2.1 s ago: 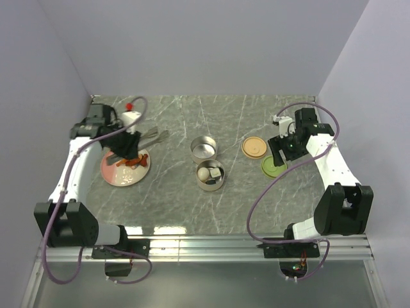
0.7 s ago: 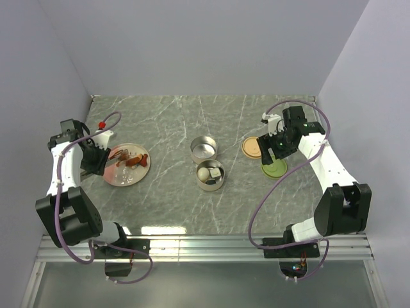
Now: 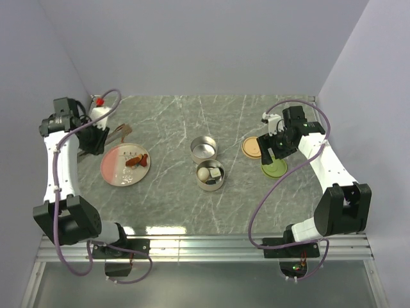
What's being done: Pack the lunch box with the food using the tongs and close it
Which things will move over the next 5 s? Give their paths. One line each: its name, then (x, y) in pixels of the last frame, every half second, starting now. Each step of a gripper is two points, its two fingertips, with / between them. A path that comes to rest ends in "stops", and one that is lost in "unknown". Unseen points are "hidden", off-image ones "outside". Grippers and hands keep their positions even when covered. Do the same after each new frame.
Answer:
metal tongs: (106, 141) (177, 137) (184, 143) (183, 149) (184, 149) (179, 142) (170, 133) (148, 143) (122, 158) (115, 164) (111, 163)
orange fried chicken piece: (126, 132) (203, 135) (207, 142) (206, 148) (204, 150) stops
robot's left gripper: (99, 148)/(104, 151) (169, 142)/(173, 146) (178, 147)/(181, 151) (177, 153)/(180, 157) (178, 152)/(181, 156) (175, 148)/(181, 155) (170, 141)/(177, 149) (116, 150)/(125, 156) (101, 167)/(109, 174) (101, 167)/(108, 174) (100, 170)/(105, 175)

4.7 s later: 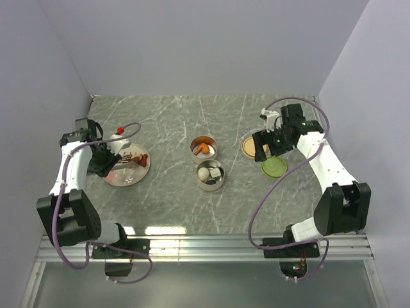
metal tongs: (115, 164) (108, 161) (115, 145) (143, 146) (171, 147) (180, 149) (151, 142) (134, 151) (123, 169) stops
brown sausage: (133, 160) (128, 155) (136, 138) (165, 143) (195, 148) (204, 155) stops
robot's left gripper: (100, 169)/(107, 175) (97, 165)/(102, 170) (105, 151)/(110, 156) (165, 142)/(168, 147) (174, 147)/(177, 152) (172, 148)/(178, 157) (157, 139)/(165, 148) (117, 169)/(126, 173) (116, 175)/(125, 178) stops

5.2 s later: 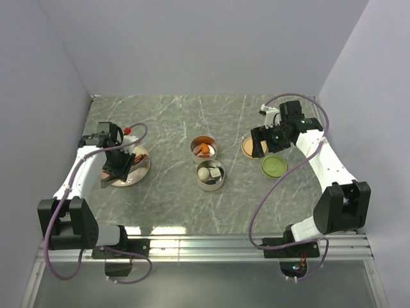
metal tongs: (126, 170) (123, 165) (120, 155) (123, 164) (127, 168) (128, 167) (127, 167) (130, 161) (151, 144) (170, 147) (167, 146)
dark red drumstick: (144, 160) (145, 160) (145, 160) (145, 159) (144, 159) (144, 158) (145, 158) (149, 149) (176, 130) (195, 140) (199, 147)
robot's left gripper: (118, 177)/(126, 180) (118, 177)/(124, 180) (116, 165)/(122, 167) (116, 173)/(125, 177) (119, 175)/(128, 178) (121, 174)/(129, 177) (122, 175)/(128, 177) (119, 174)/(125, 177) (149, 148)/(154, 152) (169, 152)/(173, 156) (167, 153)/(174, 158)

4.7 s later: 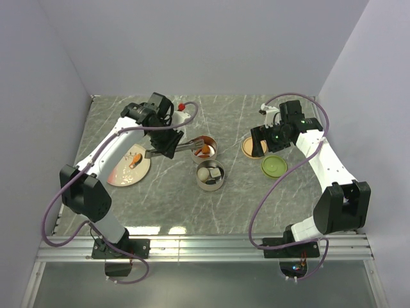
metal tongs: (175, 148) (161, 145) (140, 149) (115, 163) (115, 165) (117, 166) (116, 166) (119, 168) (123, 170) (126, 169) (127, 169)
orange salmon slice: (136, 160) (136, 160) (136, 160) (136, 160) (136, 160) (136, 160) (139, 161) (141, 161) (142, 160) (144, 159) (145, 158)
robot's left gripper: (169, 153)/(173, 157) (167, 151)/(174, 157) (121, 152)/(133, 156) (102, 168)/(114, 172) (104, 169)/(116, 175) (109, 172)/(117, 176) (111, 173)/(115, 175) (111, 175)/(119, 179) (114, 176)/(123, 181) (118, 175)/(126, 179) (119, 175)/(126, 179)

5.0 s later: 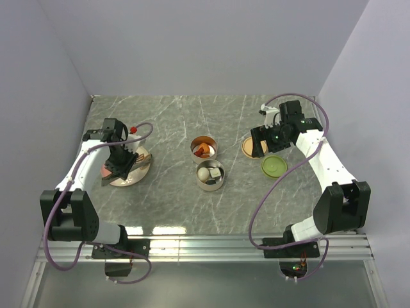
metal tongs: (127, 169) (129, 169) (131, 169) (130, 168) (128, 166) (150, 149) (176, 146) (185, 150) (184, 142) (160, 150) (128, 164)
orange salmon slice: (145, 158) (145, 158) (146, 158) (145, 156) (143, 153) (170, 137) (198, 137) (205, 149) (205, 154) stops
robot's left gripper: (119, 175)/(126, 179) (119, 175)/(127, 179) (123, 175)/(131, 179) (121, 177)/(128, 180) (120, 172)/(127, 176) (134, 153)/(140, 157) (172, 151)/(176, 157) (176, 152)/(181, 157) (176, 144)/(183, 152) (126, 141)/(136, 145) (106, 176)/(117, 178)

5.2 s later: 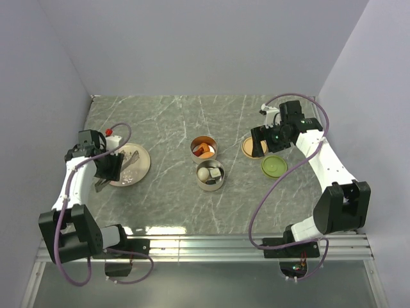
green round lid: (274, 167) (274, 167) (274, 167) (274, 167) (274, 167) (274, 167) (274, 167) (275, 166) (277, 164) (256, 131) (233, 120)
robot's left gripper: (108, 176)/(119, 179) (109, 178)/(122, 182) (108, 180)/(125, 186) (104, 171)/(123, 177) (122, 131)/(141, 143) (151, 138)/(166, 147) (154, 135)/(169, 144) (156, 137)/(170, 146) (159, 137)/(172, 146) (179, 127)/(186, 136) (208, 127)/(208, 131)
robot's right gripper: (253, 155)/(270, 150) (253, 155)/(270, 149) (253, 158)/(271, 151) (254, 158)/(271, 151) (279, 155)/(296, 148) (276, 163)/(286, 157) (281, 159)/(288, 155) (282, 162)/(286, 160) (287, 160)/(287, 160) (269, 124)/(269, 124) (236, 120)/(236, 120)

